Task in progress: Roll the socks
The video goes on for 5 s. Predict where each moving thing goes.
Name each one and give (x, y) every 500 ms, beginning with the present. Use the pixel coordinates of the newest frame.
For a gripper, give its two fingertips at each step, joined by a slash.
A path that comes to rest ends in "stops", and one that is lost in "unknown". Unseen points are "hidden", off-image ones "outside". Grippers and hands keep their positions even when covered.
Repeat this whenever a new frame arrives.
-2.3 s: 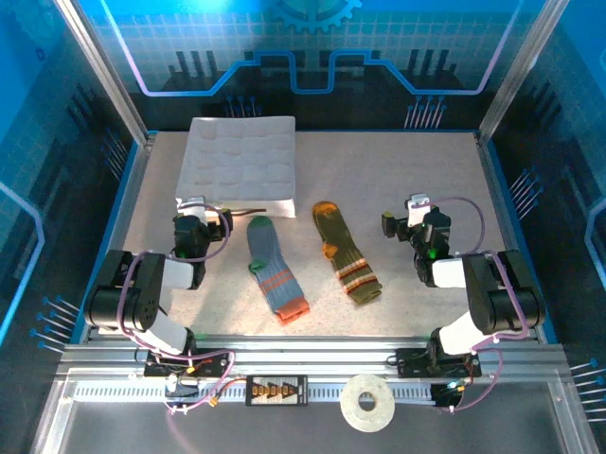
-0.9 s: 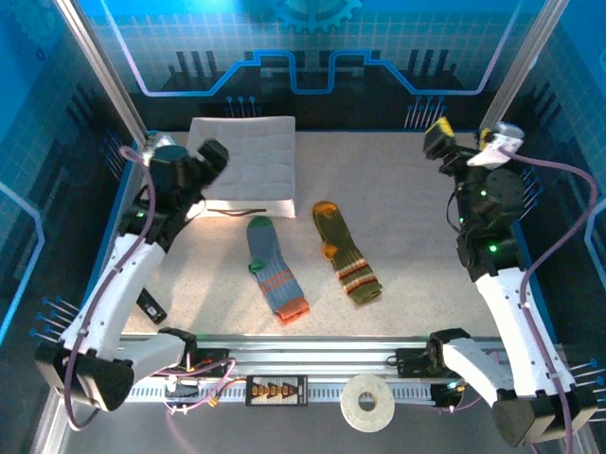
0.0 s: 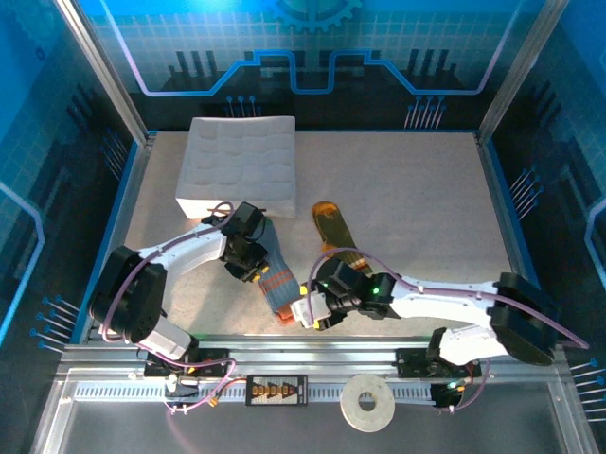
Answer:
robot's left gripper: (259, 276)/(263, 272) (259, 277)/(264, 273) (267, 267)/(271, 264) (260, 261)/(275, 252) (234, 282)/(246, 272) (248, 309)/(256, 294) (259, 318)/(265, 300) (265, 308)/(267, 299) (260, 307)/(261, 304) stops
robot's right gripper: (312, 317)/(305, 293) (304, 315)/(299, 302) (295, 310)/(294, 308) (286, 313)/(286, 312) (281, 310)/(281, 309) (280, 311)/(280, 310) (280, 309)/(281, 308) (280, 310)/(281, 306) (286, 305)/(287, 288) (288, 318)/(284, 300) (277, 309)/(275, 301)

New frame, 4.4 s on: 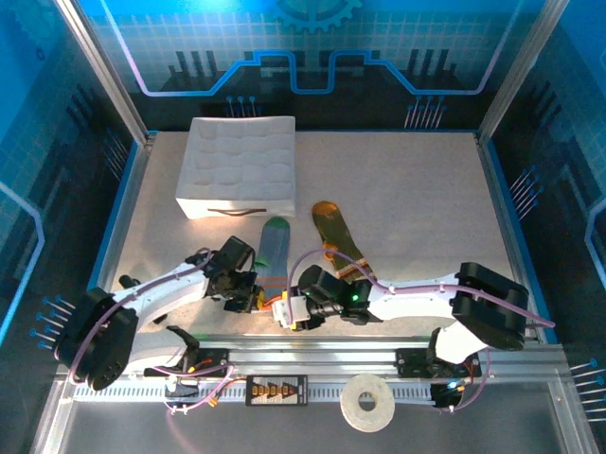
robot's left gripper: (260, 303)/(261, 301) (260, 303)/(261, 301) (256, 303)/(261, 294) (246, 305)/(252, 289) (254, 312)/(261, 297) (258, 310)/(261, 302) (259, 306)/(259, 306) (257, 305)/(257, 305) (256, 305)/(257, 305) (248, 300)/(254, 287) (248, 311)/(255, 294)
robot's right gripper: (290, 318)/(286, 299) (278, 310)/(275, 299) (276, 306)/(276, 304) (275, 305)/(275, 304) (274, 303)/(274, 303) (273, 304)/(273, 303) (284, 312)/(285, 295) (278, 313)/(275, 297) (274, 304)/(274, 303) stops

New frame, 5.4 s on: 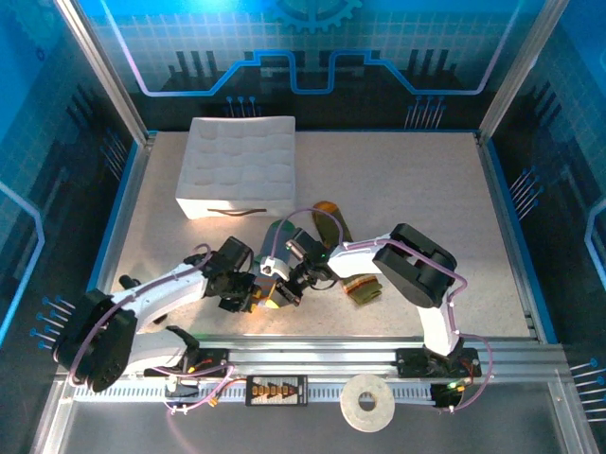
robot's left gripper: (254, 305)/(257, 299) (257, 304)/(258, 303) (258, 303)/(258, 302) (257, 303)/(258, 302) (246, 298)/(254, 284) (241, 298)/(247, 288) (251, 295)/(255, 288) (251, 300)/(257, 290) (254, 301)/(261, 290) (260, 296)/(263, 292) (261, 295)/(264, 292)
robot's right gripper: (271, 304)/(271, 303) (283, 314)/(283, 301) (275, 314)/(272, 302) (269, 302)/(269, 300) (271, 305)/(271, 305) (270, 303)/(270, 303) (271, 298)/(271, 298) (272, 296)/(272, 296) (272, 296)/(272, 296) (285, 306)/(287, 293) (278, 303)/(277, 292)

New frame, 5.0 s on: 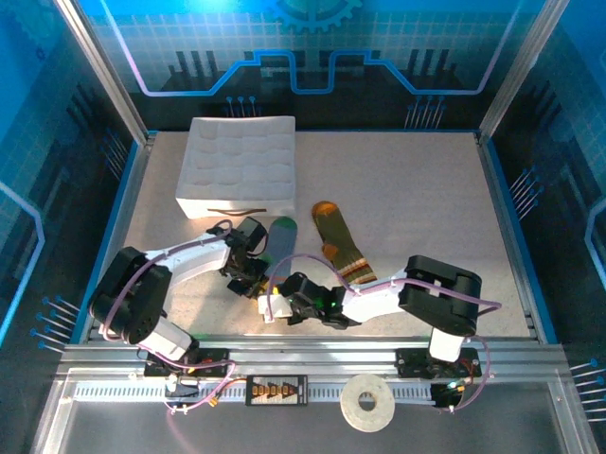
robot's left gripper: (261, 295)/(264, 292) (252, 299)/(261, 287) (245, 299)/(254, 282) (254, 290)/(261, 275) (257, 288)/(261, 279) (260, 286)/(261, 282) (260, 285)/(262, 283) (257, 286)/(261, 281) (239, 293)/(246, 277) (249, 288)/(256, 270) (257, 283)/(260, 276)
robot's right gripper: (278, 303)/(277, 292) (275, 294)/(275, 293) (272, 288)/(273, 288) (272, 285)/(273, 285) (273, 284)/(273, 284) (279, 291)/(282, 284) (277, 300)/(278, 283) (274, 285)/(274, 285) (274, 286)/(274, 286) (271, 282)/(271, 282) (271, 282)/(271, 282)

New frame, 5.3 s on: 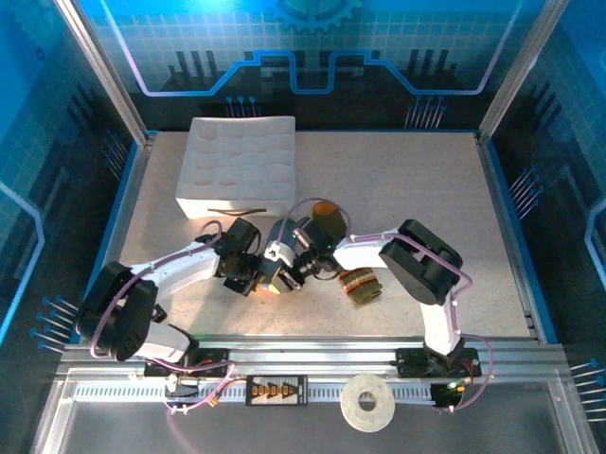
robot's left gripper: (258, 285)/(259, 284) (254, 298)/(255, 297) (255, 298)/(255, 297) (245, 294)/(255, 276) (246, 294)/(256, 276) (257, 289)/(264, 276) (263, 291)/(263, 290) (265, 294)/(266, 292) (265, 294)/(266, 292) (256, 295)/(267, 278) (247, 294)/(258, 277)
robot's right gripper: (272, 288)/(274, 285) (276, 314)/(277, 293) (268, 302)/(269, 292) (272, 294)/(272, 293) (276, 287)/(276, 287) (275, 285)/(275, 285) (277, 296)/(279, 288) (276, 310)/(278, 291) (274, 296)/(275, 287) (275, 291)/(275, 290) (276, 285)/(276, 284)

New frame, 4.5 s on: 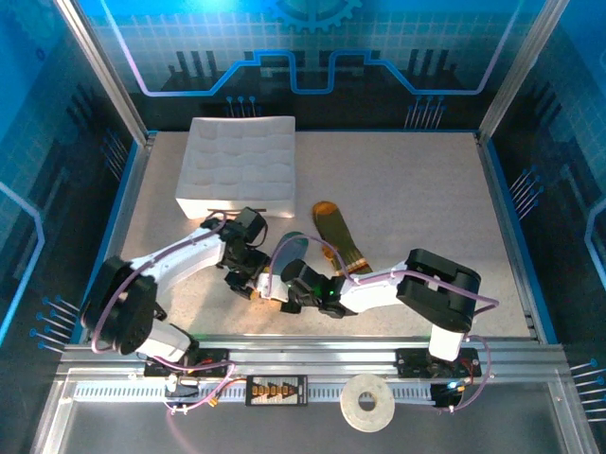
robot's left gripper: (254, 293)/(267, 275) (247, 294)/(258, 277) (258, 284)/(268, 270) (265, 284)/(269, 278) (267, 289)/(269, 287) (268, 288)/(270, 286) (268, 288)/(270, 286) (252, 291)/(266, 273) (256, 285)/(270, 268) (268, 284)/(281, 271) (274, 284)/(276, 282)
robot's right gripper: (274, 291)/(275, 290) (276, 284)/(276, 284) (279, 281)/(280, 281) (280, 281)/(280, 280) (287, 300)/(290, 283) (277, 295)/(280, 282) (279, 292)/(280, 286) (283, 286)/(283, 286) (288, 281)/(288, 281) stops

